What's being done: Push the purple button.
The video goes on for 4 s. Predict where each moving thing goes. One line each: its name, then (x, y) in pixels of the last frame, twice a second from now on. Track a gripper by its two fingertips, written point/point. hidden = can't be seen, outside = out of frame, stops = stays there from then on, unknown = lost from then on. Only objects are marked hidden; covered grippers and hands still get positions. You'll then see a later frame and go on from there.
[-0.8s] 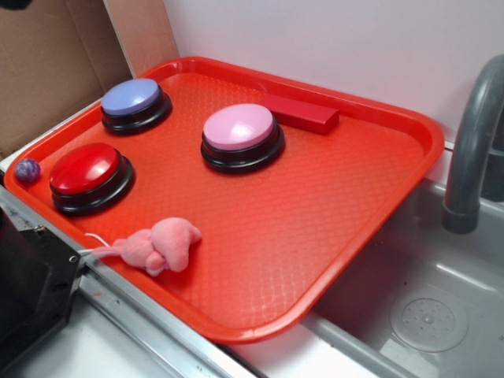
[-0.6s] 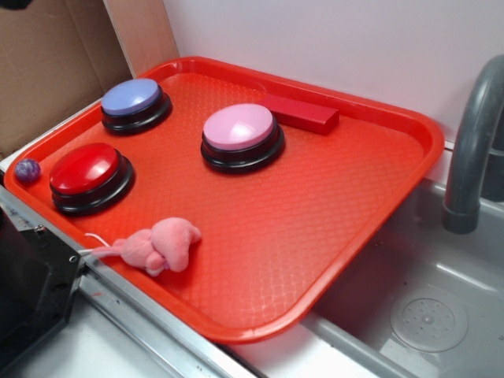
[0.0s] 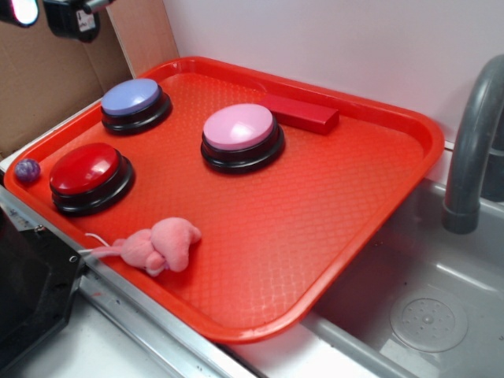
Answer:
robot's right gripper: (32, 31)/(82, 44) (81, 50)/(136, 57) (71, 80)/(123, 85) (61, 84)/(113, 87) (89, 83)/(140, 86) (111, 89)/(161, 89) (97, 82)/(146, 81) (84, 57)/(135, 55) (86, 56)/(138, 51)

